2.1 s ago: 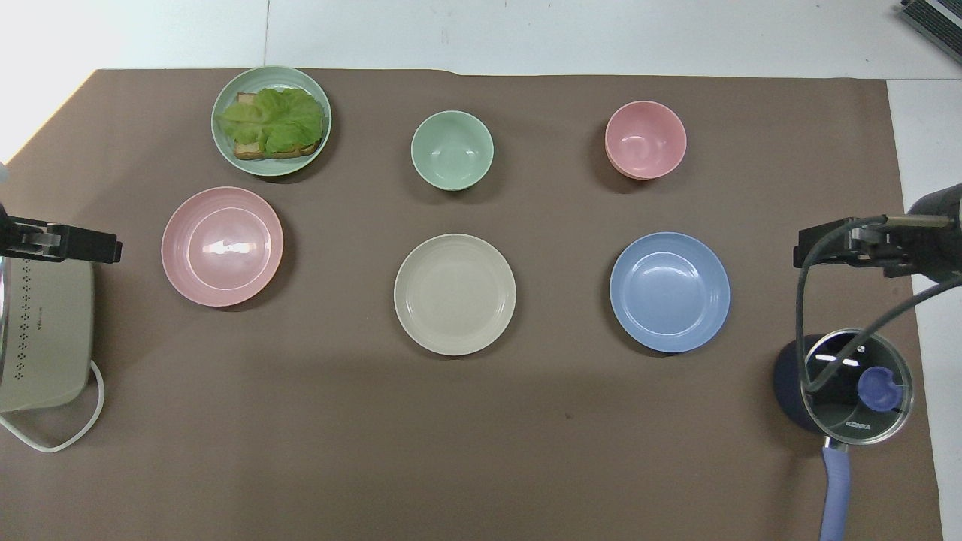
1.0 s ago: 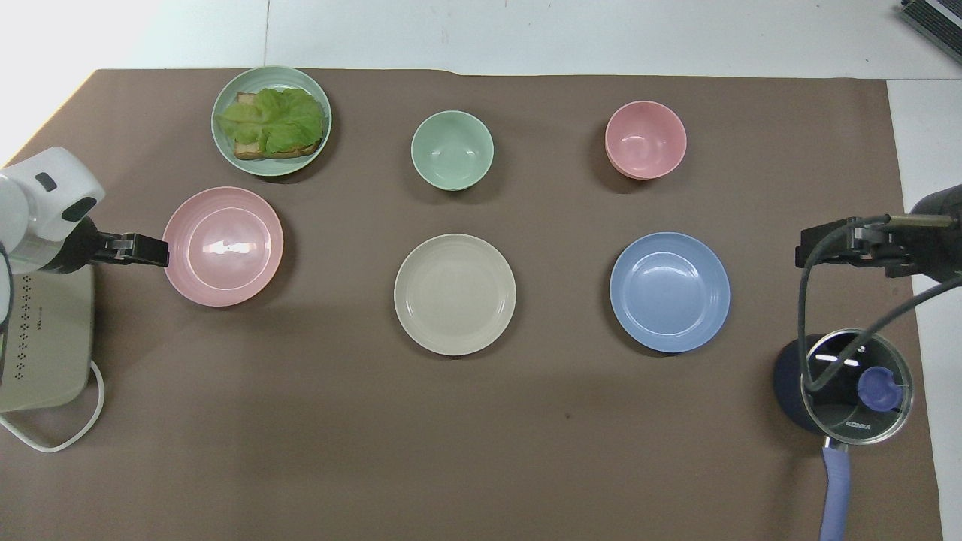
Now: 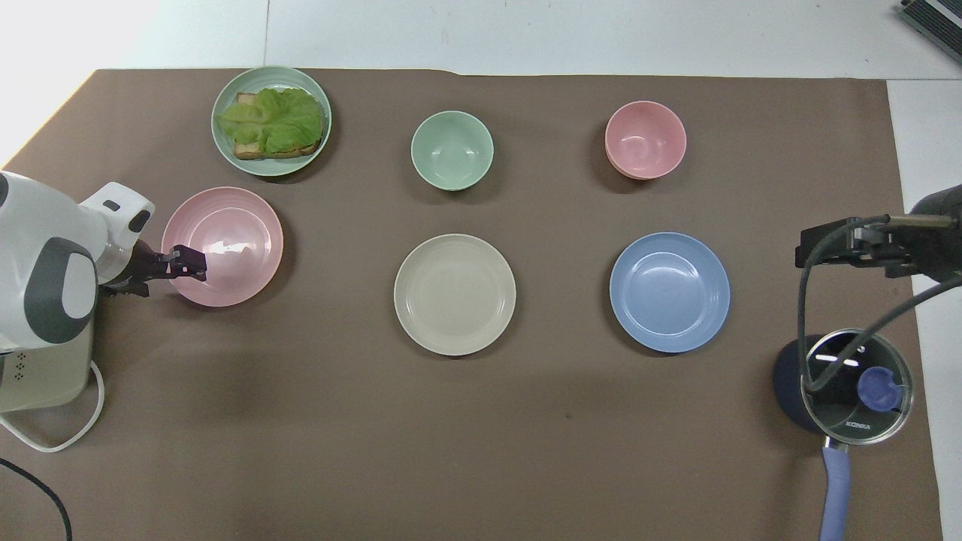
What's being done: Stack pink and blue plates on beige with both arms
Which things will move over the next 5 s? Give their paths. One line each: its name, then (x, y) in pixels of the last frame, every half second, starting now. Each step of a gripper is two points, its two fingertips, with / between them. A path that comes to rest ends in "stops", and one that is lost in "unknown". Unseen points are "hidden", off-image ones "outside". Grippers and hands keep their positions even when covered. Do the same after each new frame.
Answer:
pink plate: (223, 246) (224, 250) (241, 280) (308, 298) (413, 298) (444, 293) (452, 293) stops
left gripper: (204, 261)/(204, 277) (188, 264)/(189, 286) (186, 264)/(182, 287) (253, 274)/(245, 299) (372, 281)/(364, 299) (403, 275)/(399, 290) (398, 265)/(393, 281) (301, 218)/(300, 234) (197, 207)/(199, 222) (136, 200)/(141, 215) (134, 200)/(140, 215)
right gripper: (801, 239)/(795, 258) (801, 239)/(795, 258) (801, 239)/(795, 258) (801, 239)/(795, 258) (802, 239)/(795, 258) (802, 239)/(795, 258) (801, 239)/(795, 258) (807, 239)/(800, 258) (801, 232)/(795, 249) (791, 221)/(785, 236) (730, 251)/(729, 262)

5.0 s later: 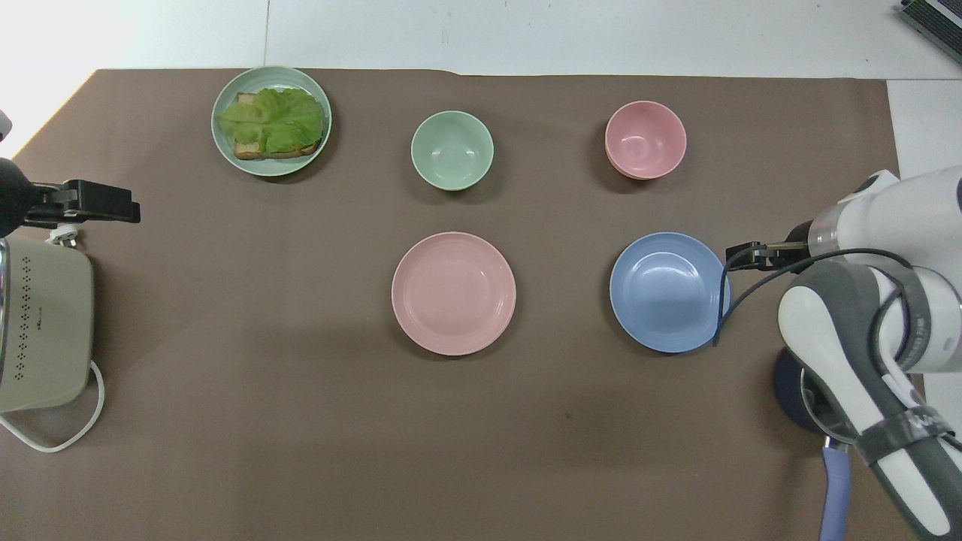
blue plate: (669, 292) (669, 292) (669, 292) (662, 284) (655, 275) (569, 265) (484, 260) (456, 269) (448, 287) (453, 293) (454, 293)
left gripper: (134, 200)/(140, 215) (134, 202)/(139, 217) (134, 218)/(137, 234) (127, 223)/(131, 240) stops
right gripper: (727, 252)/(726, 263) (717, 268)/(715, 277) (707, 271)/(703, 282) (715, 271)/(709, 283) (718, 263)/(711, 276) (630, 256)/(625, 267) (537, 253)/(533, 264) (502, 262)/(498, 273) (486, 278)/(483, 289) (488, 283)/(486, 294) (529, 257)/(527, 268)

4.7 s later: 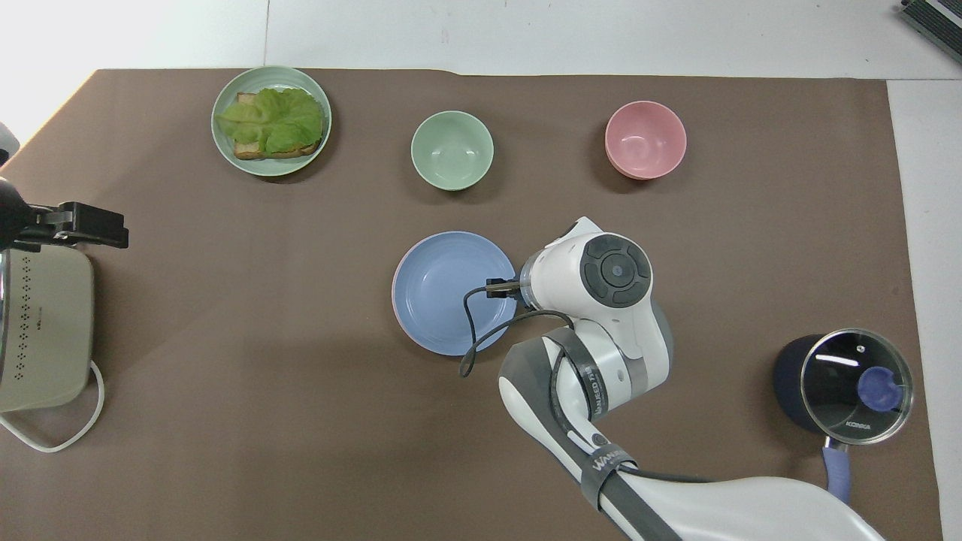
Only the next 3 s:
right gripper: (489, 283)/(487, 295) (548, 245)/(546, 256) (699, 230)/(695, 245) (815, 236)/(810, 252) (840, 227)/(835, 246) stops

